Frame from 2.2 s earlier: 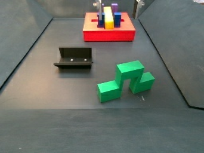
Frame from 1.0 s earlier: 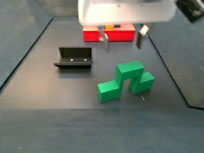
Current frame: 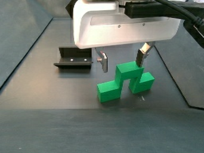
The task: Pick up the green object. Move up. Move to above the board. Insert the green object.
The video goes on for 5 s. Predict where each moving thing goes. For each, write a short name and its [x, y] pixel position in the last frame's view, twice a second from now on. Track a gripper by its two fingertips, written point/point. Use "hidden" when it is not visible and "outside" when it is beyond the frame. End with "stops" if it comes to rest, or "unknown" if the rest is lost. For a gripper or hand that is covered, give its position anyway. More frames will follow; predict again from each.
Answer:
green arch-shaped block: [127, 82] [127, 82] [127, 82] [127, 82] [127, 81] [128, 83] [129, 84] [128, 77] [128, 63] hidden hidden
gripper: [105, 69]/[136, 65] [105, 66]/[137, 61] [111, 70]/[140, 66] [112, 77]/[141, 72] [120, 76]/[133, 73] [121, 77]/[134, 75] [122, 77]/[134, 75] [121, 72]/[134, 70] [126, 42]/[141, 40] outside outside

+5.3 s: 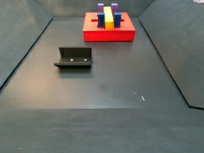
green arch-shaped block: hidden hidden hidden hidden [108, 1] [107, 3] [107, 4] [105, 4] [107, 5] [109, 7] [109, 10]
gripper: outside outside outside outside outside outside outside outside outside [105, 0]/[113, 0] [104, 5]/[112, 5]

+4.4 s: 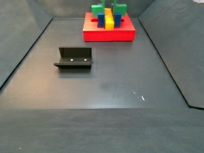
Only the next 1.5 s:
green arch-shaped block: [109, 7] [109, 10] [109, 11] [109, 12]
gripper: outside [104, 3]/[112, 3] [104, 5]/[112, 5] [104, 5]/[112, 5]

